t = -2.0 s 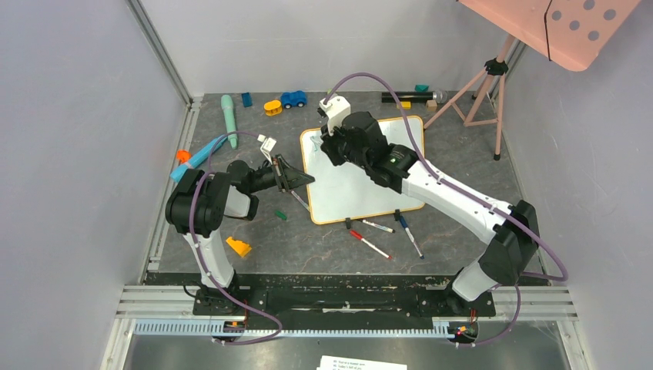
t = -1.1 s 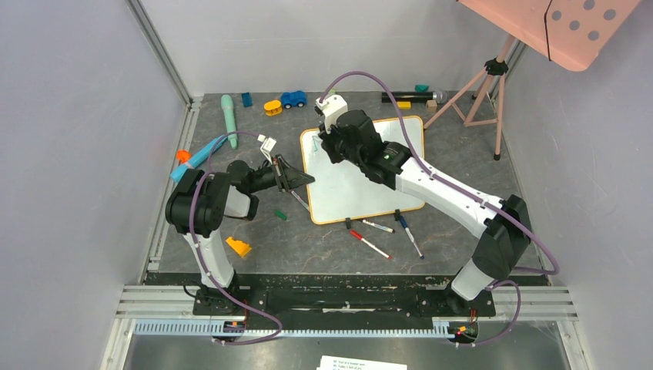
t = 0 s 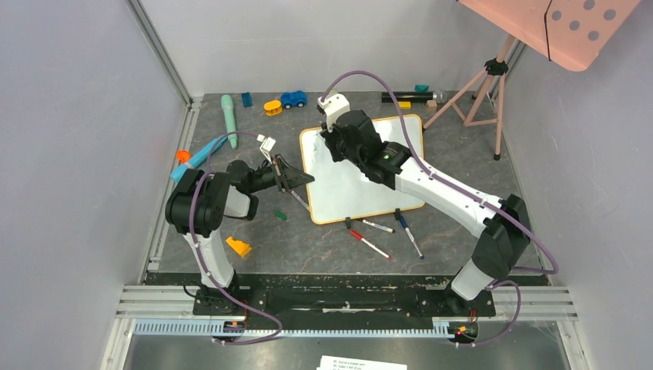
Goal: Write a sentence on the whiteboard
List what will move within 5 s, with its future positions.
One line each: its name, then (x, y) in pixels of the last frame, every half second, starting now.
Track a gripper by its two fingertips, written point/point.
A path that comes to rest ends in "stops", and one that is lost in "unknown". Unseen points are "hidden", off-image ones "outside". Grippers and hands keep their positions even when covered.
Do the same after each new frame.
white marker with green ink: (326, 141) (329, 145) (326, 147) (324, 147) (331, 141) (341, 148) (341, 148) (338, 146) stops
robot's right gripper: (330, 140)/(331, 139) (332, 145)/(333, 144) (328, 147)/(330, 146) (327, 148)/(329, 147) (333, 139)/(334, 138) (346, 150)/(347, 149) (345, 149)/(346, 148) (342, 146)/(343, 145) (339, 146)/(341, 145) (338, 146)/(339, 145) (338, 152)/(340, 151)

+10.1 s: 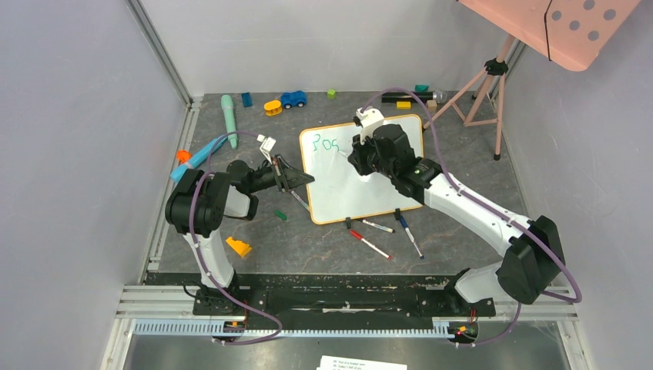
white marker with green ink: (348, 156) (344, 155) (352, 145) (350, 141) (350, 141) (351, 142) (353, 144) (354, 145) (352, 147) (351, 152) (354, 157)
robot's right gripper: (352, 156)/(353, 156) (345, 155)/(346, 155) (355, 145)/(356, 144) (354, 141)/(355, 140) (354, 141)/(356, 140) (354, 141)/(355, 140) (356, 140)/(357, 139) (358, 145)/(359, 144) (355, 148)/(356, 147) (356, 154)/(357, 153) (357, 157)/(358, 156)

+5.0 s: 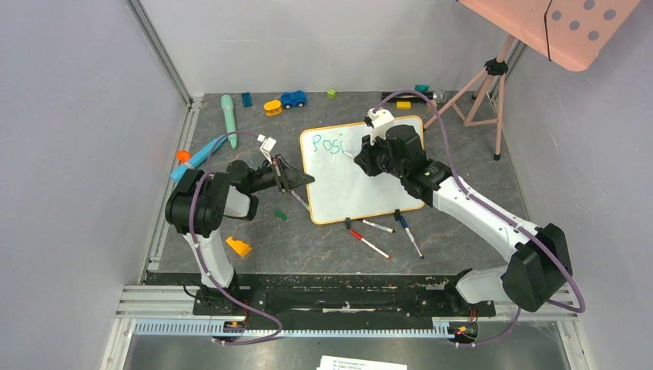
white marker with green ink: (354, 158) (357, 146) (355, 149) (359, 147) (360, 143) (359, 140) (359, 137) (361, 149) (363, 152) (364, 145) (366, 138)
robot's right gripper: (357, 158)/(359, 157) (360, 146)/(361, 146) (358, 148)/(360, 147) (363, 146)/(364, 146) (367, 143)/(368, 142) (364, 135)/(366, 134) (362, 136)/(364, 136) (365, 149)/(366, 148) (367, 152)/(369, 152) (368, 145)/(370, 144) (369, 136)/(370, 136)

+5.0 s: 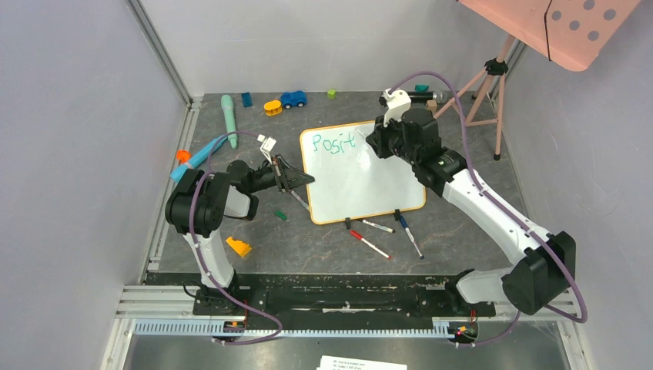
white marker with green ink: (366, 138) (365, 138) (368, 137) (369, 136) (370, 135) (371, 139) (371, 144) (369, 145) (370, 151) (372, 148) (374, 141)
robot's right gripper: (370, 137)/(371, 137) (370, 137)/(372, 136) (371, 136)/(373, 135) (372, 135)/(374, 135) (372, 136)/(373, 136) (375, 139)/(377, 138) (375, 144)/(377, 144) (371, 144)/(373, 144) (373, 151)/(374, 150) (374, 148)/(375, 147) (379, 140)/(381, 139)

